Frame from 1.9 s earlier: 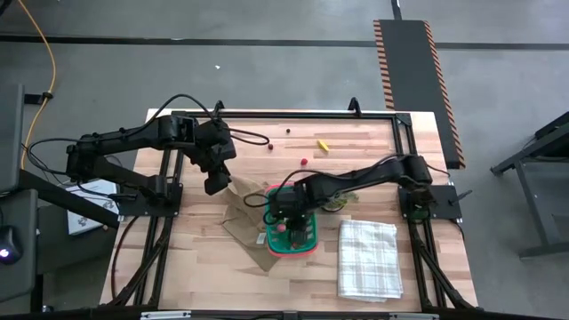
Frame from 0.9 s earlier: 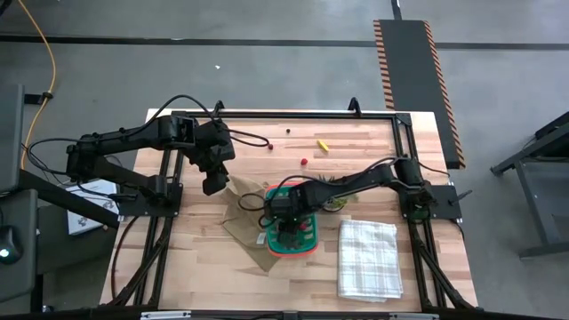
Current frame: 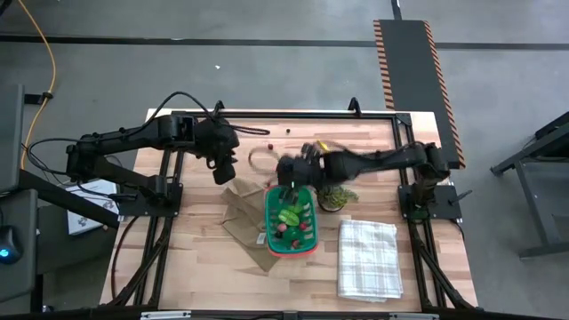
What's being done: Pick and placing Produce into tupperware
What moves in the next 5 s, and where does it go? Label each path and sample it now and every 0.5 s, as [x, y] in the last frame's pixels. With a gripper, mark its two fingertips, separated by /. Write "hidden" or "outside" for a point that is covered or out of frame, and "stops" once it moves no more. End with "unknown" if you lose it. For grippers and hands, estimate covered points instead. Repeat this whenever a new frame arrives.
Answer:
robot's left gripper: [235, 155]/[236, 161] [240, 136]/[242, 141] [250, 133]/[253, 136] [255, 139]/[257, 142] stops
robot's right gripper: [283, 176]/[287, 168] [299, 135]/[304, 130] [315, 129]/[321, 125] [324, 146]/[330, 142] [320, 139]/[326, 135] [321, 147]/[326, 143] stops

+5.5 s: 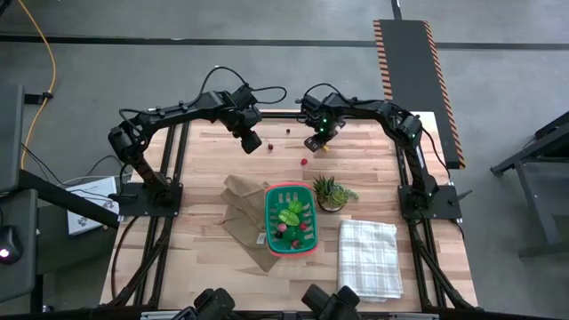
yellow toy corn: [323, 145] [325, 145] [326, 146] [317, 133] [316, 138] hidden hidden hidden hidden hidden hidden
robot's left gripper: [254, 140]/[256, 143] [254, 140]/[256, 143] [254, 140]/[256, 143] [252, 140]/[254, 143] [235, 117]/[238, 121] [221, 119]/[224, 123] [225, 121]/[228, 124] [222, 127]/[225, 130] [221, 147]/[224, 150] [228, 157]/[230, 160] [227, 157]/[230, 161]
robot's right gripper: [319, 147]/[324, 143] [321, 145]/[323, 143] [322, 147]/[324, 146] [314, 133]/[315, 132] [310, 139]/[311, 138] [305, 148]/[305, 146] [294, 170]/[294, 168] [285, 201]/[285, 198] [284, 214]/[286, 212] stops

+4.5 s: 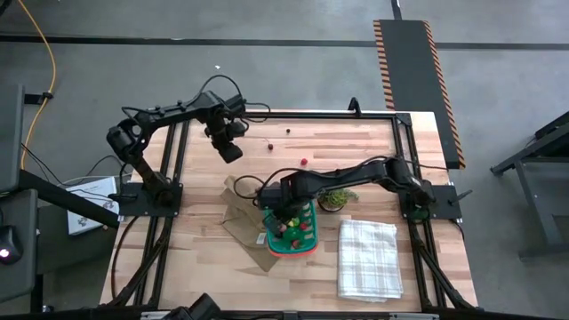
robot's left gripper: [228, 157]/[230, 160] [227, 157]/[230, 161] [228, 156]/[231, 160] [228, 156]/[231, 160] [230, 156]/[232, 159] [234, 153]/[236, 157] [249, 153]/[250, 157] [239, 152]/[240, 156] [248, 124]/[249, 128] [249, 113]/[251, 116] [247, 112]/[248, 115]
robot's right gripper: [283, 218]/[285, 216] [283, 216]/[285, 215] [281, 217]/[286, 213] [270, 183]/[274, 179] [298, 161]/[301, 157] [298, 143]/[298, 138] [304, 133]/[305, 128] [302, 134]/[303, 129] [295, 127]/[296, 123] [290, 134]/[293, 131] [288, 127]/[292, 125]

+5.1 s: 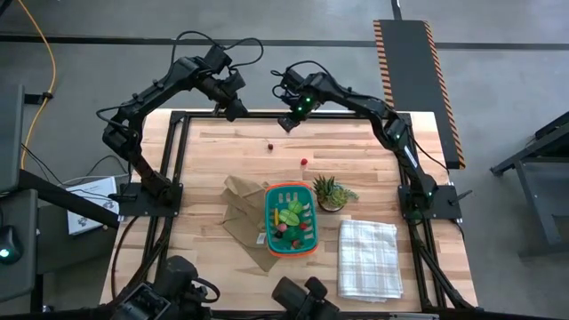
robot's left gripper: [247, 112]/[248, 115] [246, 112]/[248, 115] [246, 112]/[248, 115] [256, 111]/[256, 115] [269, 114]/[269, 116] [275, 116]/[275, 119] [284, 109]/[283, 113] [287, 120]/[286, 123] [276, 108]/[276, 110] [274, 109]/[274, 109] [268, 108]/[268, 108]
robot's right gripper: [289, 126]/[292, 124] [290, 127]/[293, 124] [288, 121]/[291, 119] [294, 126]/[296, 123] [304, 125]/[307, 123] [314, 103]/[317, 101] [318, 96]/[322, 94] stops

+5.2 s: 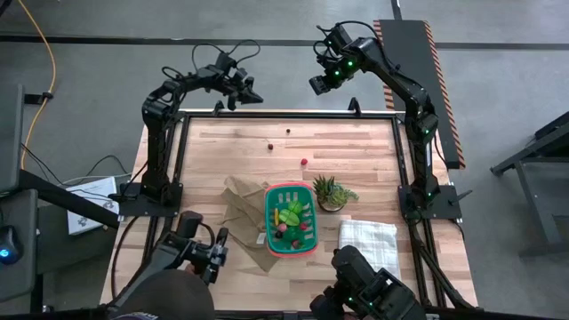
robot's left gripper: [264, 102]/[264, 102] [266, 100]/[266, 100] [269, 98]/[269, 98] [278, 102]/[278, 102] [278, 100]/[278, 100] [271, 108]/[271, 108] [268, 115]/[268, 115] [274, 125]/[274, 125] [279, 127]/[278, 129] [284, 122]/[281, 127] [286, 125]/[284, 130]

